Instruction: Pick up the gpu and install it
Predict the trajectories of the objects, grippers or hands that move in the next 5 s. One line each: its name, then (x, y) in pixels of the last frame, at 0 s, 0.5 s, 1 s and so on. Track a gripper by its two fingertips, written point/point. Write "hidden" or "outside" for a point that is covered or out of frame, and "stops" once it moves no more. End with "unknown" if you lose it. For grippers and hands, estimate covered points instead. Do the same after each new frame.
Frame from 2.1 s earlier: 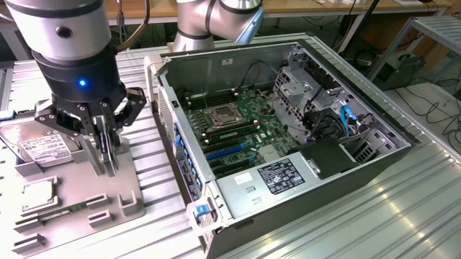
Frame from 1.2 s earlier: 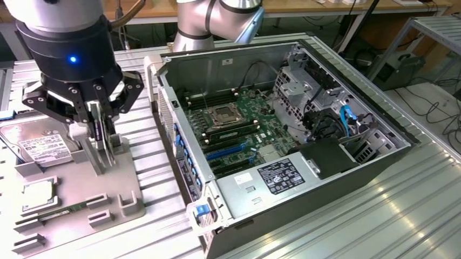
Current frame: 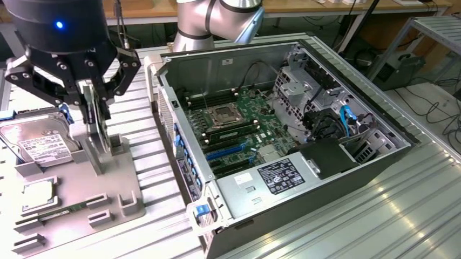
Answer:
graphics card with fan: (95, 117) (92, 108) (91, 104) (90, 102) (94, 102) (98, 101) (102, 101) (106, 100) (110, 98) (114, 96) (120, 94)
gripper: (104, 114)/(89, 117) (101, 106)/(86, 108) (99, 101)/(84, 103) (99, 101)/(84, 103) (102, 100)/(87, 103) (106, 99)/(92, 102) (111, 99)/(96, 101) (116, 98)/(101, 100) (119, 97)/(104, 100) (123, 97)/(109, 99) (126, 96)/(112, 98)

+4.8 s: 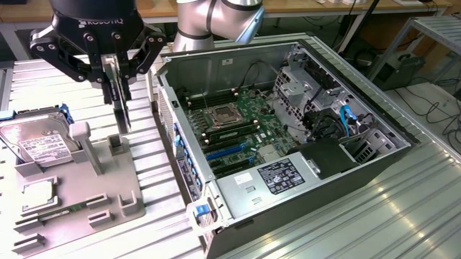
graphics card with fan: (116, 94) (125, 93) (152, 88) (192, 81) (210, 78) (221, 76) (226, 75) (231, 74) (238, 72) (246, 70) (254, 68)
gripper: (125, 96)/(111, 99) (130, 95)/(116, 97) (152, 92)/(139, 94) (191, 85)/(180, 87) (209, 82)/(198, 84) (222, 80)/(212, 82) (228, 80)/(218, 81) (234, 79)/(224, 80) (240, 78)/(231, 79) (247, 77)/(237, 78) (255, 75)/(246, 77)

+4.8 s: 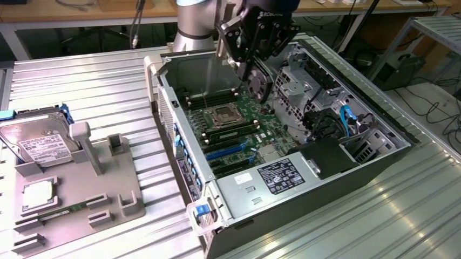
graphics card with fan: (251, 69) (259, 67) (265, 66) (270, 64) (275, 63) (278, 62) stops
gripper: (252, 76)/(243, 77) (260, 75)/(251, 76) (266, 74)/(258, 75) (273, 73)/(265, 74) (277, 72)/(269, 74) (283, 72)/(275, 73) stops

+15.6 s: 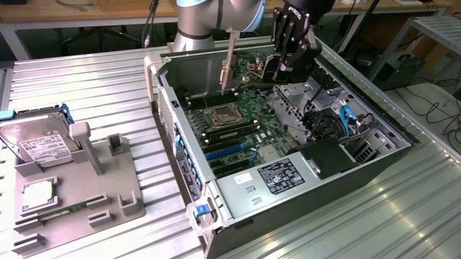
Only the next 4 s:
graphics card with fan: (268, 68) (268, 68) (268, 69) (268, 70) (268, 72) (267, 73) (266, 75) stops
gripper: (275, 73)/(279, 79) (275, 73)/(279, 79) (275, 73)/(279, 79) (275, 74)/(280, 80) (274, 74)/(279, 80) (273, 77)/(278, 83) (272, 79)/(277, 85) stops

